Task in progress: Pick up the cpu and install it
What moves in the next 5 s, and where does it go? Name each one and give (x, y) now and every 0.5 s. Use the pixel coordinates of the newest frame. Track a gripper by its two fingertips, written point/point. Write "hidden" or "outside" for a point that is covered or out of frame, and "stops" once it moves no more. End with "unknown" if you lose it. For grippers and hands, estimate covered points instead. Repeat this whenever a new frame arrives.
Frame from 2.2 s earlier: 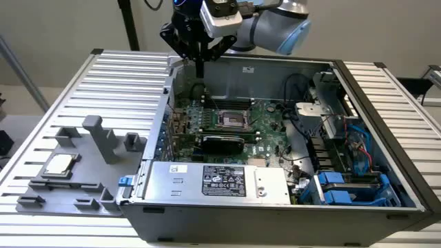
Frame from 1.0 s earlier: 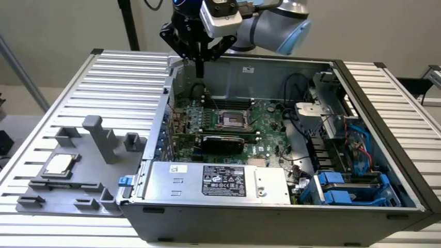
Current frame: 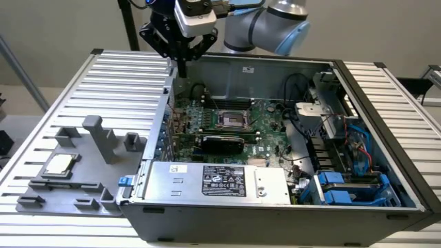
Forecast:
gripper: (182, 76)/(182, 76) (170, 76)/(170, 76) (158, 76)/(158, 76) (146, 76)/(146, 76) (134, 77)/(134, 77) (122, 79)/(122, 79) (111, 81)/(110, 81) (99, 83)/(99, 83) (88, 86)/(87, 86) (76, 89)/(76, 89) (65, 92)/(65, 92)

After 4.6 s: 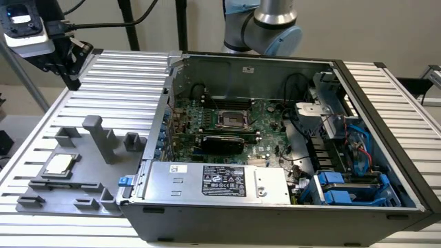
gripper: (74, 89)/(74, 89) (63, 92)/(62, 92) (52, 96)/(52, 96) (45, 101)/(44, 101) (38, 108)/(38, 108) (32, 116)/(32, 116) (26, 121)/(26, 121) (26, 121)/(26, 121) (26, 121)/(26, 121) (27, 121)/(26, 121) (33, 122)/(19, 121)

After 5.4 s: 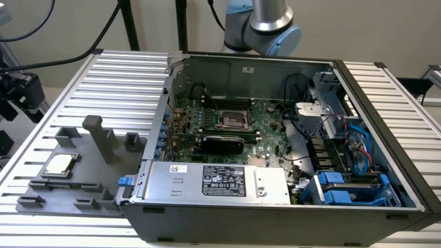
gripper: (37, 121)/(14, 120) (41, 121)/(8, 118) (42, 121)/(7, 118) (45, 124)/(10, 122) (47, 127)/(12, 125) (49, 131)/(15, 129) (50, 135)/(17, 133) (52, 140)/(18, 138) (54, 145)/(21, 143) (58, 149)/(25, 146) (62, 153)/(29, 150)

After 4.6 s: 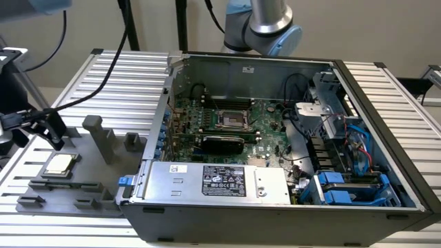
gripper: (59, 149)/(26, 147) (62, 153)/(30, 151) (64, 157)/(32, 155) (66, 160)/(34, 158) (69, 163)/(37, 160) (71, 165)/(40, 163) (73, 167)/(42, 164) (76, 166)/(46, 164) stops

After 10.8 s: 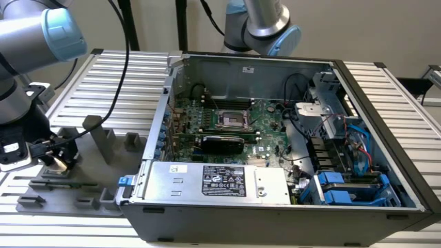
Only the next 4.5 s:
silver CPU chip: (59, 164) (56, 161) (53, 157) (50, 154) (45, 147) (42, 141) (40, 133) (39, 126) (38, 118) (38, 113)
gripper: (70, 167)/(51, 166) (69, 166)/(50, 165) (65, 162)/(46, 160) (61, 157)/(41, 155) (59, 150)/(38, 148) (56, 143)/(35, 141) (55, 136)/(32, 134) (54, 128)/(30, 126) (55, 119)/(30, 118) (60, 110)/(34, 108)

